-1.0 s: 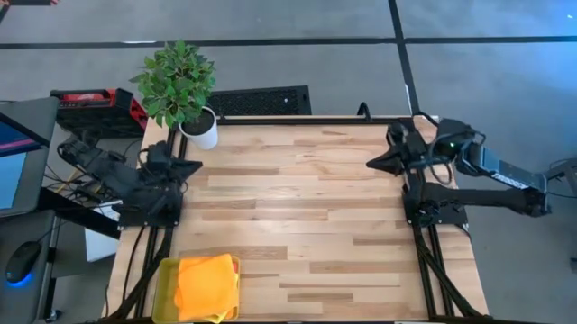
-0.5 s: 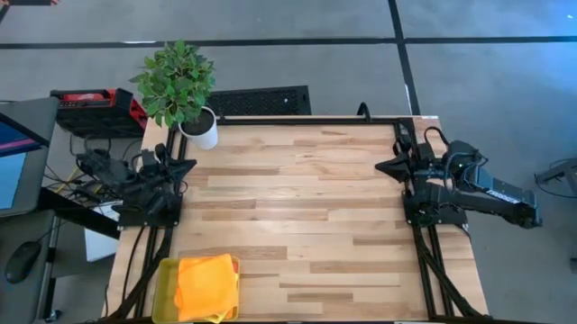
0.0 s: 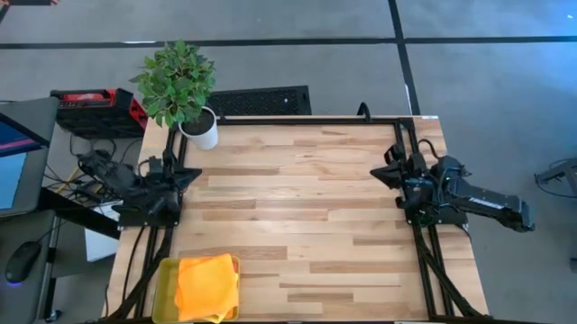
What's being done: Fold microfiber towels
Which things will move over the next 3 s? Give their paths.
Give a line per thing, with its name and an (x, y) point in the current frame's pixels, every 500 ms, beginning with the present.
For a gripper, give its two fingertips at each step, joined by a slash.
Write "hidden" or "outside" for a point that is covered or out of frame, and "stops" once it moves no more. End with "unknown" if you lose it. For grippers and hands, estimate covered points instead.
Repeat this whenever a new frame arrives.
robot's left gripper: (203, 171)/(203, 171) (218, 185)/(218, 185) stops
robot's right gripper: (372, 171)/(372, 170) (367, 175)/(367, 174) (359, 183)/(359, 182) stops

